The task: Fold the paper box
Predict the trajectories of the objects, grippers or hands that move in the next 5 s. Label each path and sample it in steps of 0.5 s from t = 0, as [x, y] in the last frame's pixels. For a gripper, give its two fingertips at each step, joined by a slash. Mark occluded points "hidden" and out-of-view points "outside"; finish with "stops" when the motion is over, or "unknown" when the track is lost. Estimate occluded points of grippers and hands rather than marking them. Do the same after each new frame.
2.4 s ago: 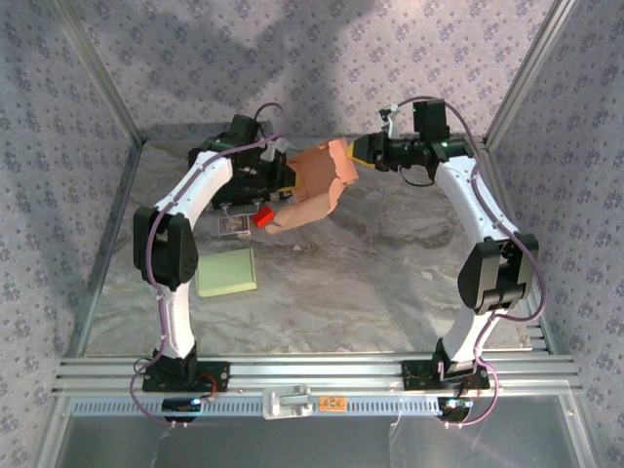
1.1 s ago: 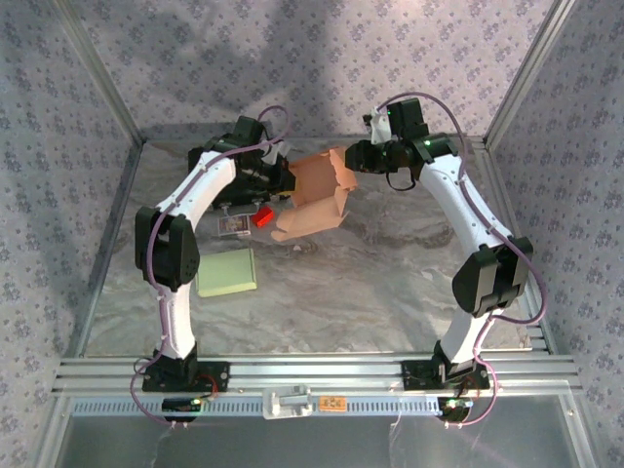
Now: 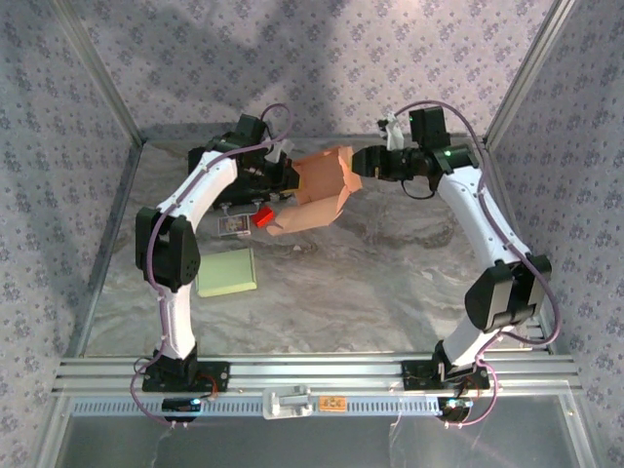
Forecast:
orange paper box: [318, 188] [319, 186] [318, 186] [320, 186] [323, 187] [323, 189] [323, 190] [324, 192] [326, 194] [329, 196] [334, 197]
robot's right gripper: [350, 166]/[363, 168] [350, 166]/[364, 168] [347, 168]/[362, 169] [350, 171]/[363, 171] [353, 172]/[364, 173] [353, 163]/[368, 165] [348, 168]/[360, 168] [352, 169]/[361, 169] [359, 170]/[359, 170] [359, 172]/[360, 172] [362, 179]/[365, 178]

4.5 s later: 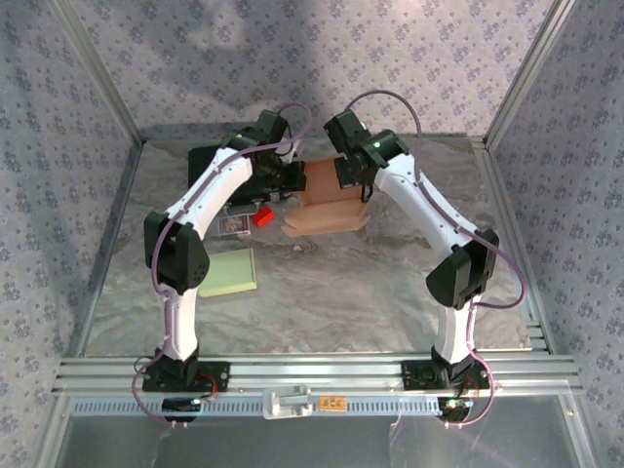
orange paper box: [329, 196] [334, 197] [337, 198] [338, 199] [338, 200] [340, 199] [341, 199] [339, 199] [337, 199] [341, 212] [339, 246]
robot's left gripper: [303, 190]/[303, 190] [304, 192]/[305, 192] [305, 192]/[306, 191] [311, 191]/[311, 191] [311, 190]/[311, 190] [311, 191]/[312, 191] [311, 190]/[312, 190] [311, 189]/[312, 189] [312, 188]/[313, 188] [315, 203]/[315, 203] [321, 232]/[321, 232]
robot's right gripper: [359, 172]/[360, 172] [362, 178]/[365, 178] [365, 175]/[365, 174] [370, 170]/[372, 169] [360, 173]/[374, 171] [367, 187]/[382, 188] [374, 191]/[374, 191] [373, 190]/[376, 189] [371, 184]/[381, 183] [374, 198]/[376, 197] [377, 231]/[378, 231]

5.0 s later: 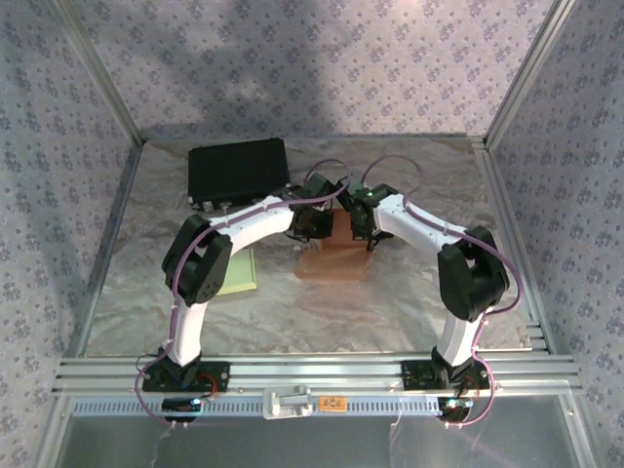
orange paper box: [339, 246] [347, 245] [349, 245] [348, 246] [347, 246] [346, 246] [342, 245] [343, 246] [346, 241] [365, 238] [360, 240]
robot's left gripper: [321, 232]/[321, 232] [320, 227]/[330, 226] [319, 236]/[327, 235] [324, 222]/[331, 222] [326, 223]/[329, 223] [324, 224]/[327, 223] [325, 226]/[326, 226] [316, 225]/[327, 225] [313, 207]/[327, 204] [290, 239]/[299, 235] [324, 239]/[331, 235]
robot's right gripper: [377, 231]/[378, 231] [383, 233]/[384, 233] [384, 235]/[386, 235] [383, 236]/[385, 236] [383, 236]/[384, 236] [381, 236]/[382, 236] [378, 236]/[380, 236] [378, 237]/[379, 237] [382, 241]/[384, 241] [383, 266]/[384, 267] [366, 260]/[373, 276]

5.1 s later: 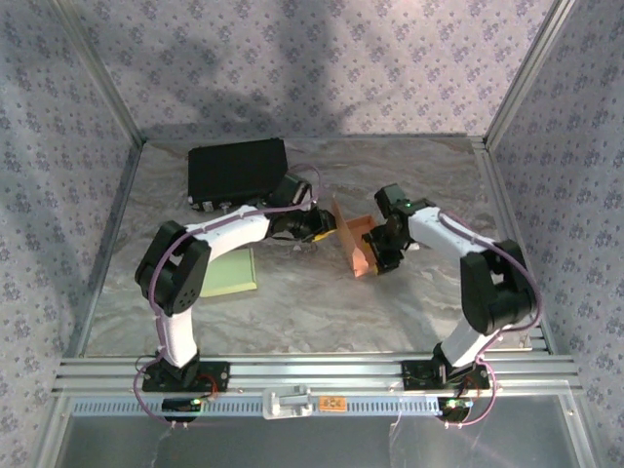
orange paper box: [359, 241] [365, 241] [366, 241] [373, 246] [354, 240] [355, 238] [356, 237] [355, 236] [354, 234] [353, 231] [350, 224]
robot's left gripper: [327, 234]/[335, 229] [334, 228]/[342, 224] [334, 227]/[342, 223] [295, 214]/[306, 211] [277, 230]/[288, 228] [281, 238]/[293, 238] [306, 232]/[319, 234] [310, 229]/[321, 231] [315, 228]/[323, 229] [319, 225]/[320, 225] [318, 223]/[318, 223]
robot's right gripper: [367, 250]/[375, 268] [355, 197]/[372, 206] [349, 223]/[353, 223] [365, 212]/[365, 213] [358, 207]/[358, 209] [356, 187]/[364, 201] [399, 209]/[416, 210] [387, 220]/[401, 214] [382, 212]/[391, 208] [383, 211]/[384, 211] [377, 211]/[377, 211]

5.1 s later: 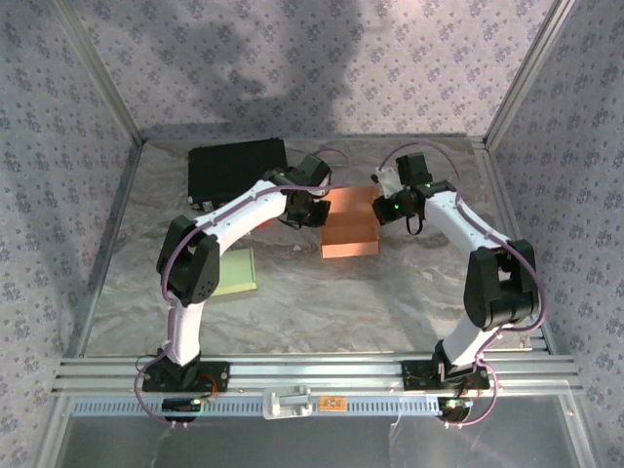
orange paper box: [350, 222] [344, 214] [339, 203] [337, 206] [335, 208] [336, 215] [339, 223] stops
robot's left gripper: [317, 222]/[318, 222] [316, 210]/[317, 210] [315, 195]/[315, 195] [312, 201]/[312, 201] [311, 207]/[311, 207] [312, 210]/[312, 210] [316, 215]/[316, 215] [315, 221]/[316, 221] [313, 225]/[318, 225] [307, 210]/[318, 209] [309, 182]/[318, 178]
robot's right gripper: [377, 210]/[377, 210] [370, 199]/[370, 199] [367, 193]/[367, 193] [361, 192]/[361, 192] [359, 198]/[360, 198] [352, 203]/[371, 211] [379, 179]/[393, 198] [367, 203]/[379, 220] [363, 217]/[371, 229] [363, 220]/[371, 230] [363, 223]/[371, 233]

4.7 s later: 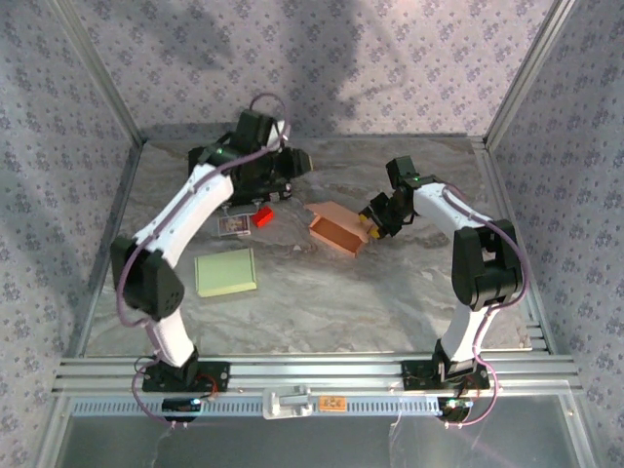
orange paper box: [339, 227] [340, 228] [340, 235] [339, 239] [339, 240] [339, 240] [340, 238] [338, 237] [334, 235] [330, 231] [333, 222]
robot's left gripper: [298, 173]/[309, 169] [313, 204]/[323, 200] [314, 226]/[322, 224] [308, 236]/[319, 234] [303, 230]/[315, 227] [310, 235]/[320, 232] [313, 235]/[318, 234] [310, 236]/[312, 234] [304, 236]/[307, 235] [300, 236]/[305, 233] [299, 214]/[310, 217]
robot's right gripper: [363, 221]/[371, 231] [363, 224]/[371, 234] [366, 229]/[375, 238] [364, 230]/[379, 240] [362, 239]/[373, 245] [361, 238]/[376, 247] [360, 237]/[375, 250] [353, 227]/[366, 242] [348, 227]/[360, 240] [339, 223]/[347, 234] [348, 217]/[352, 229]

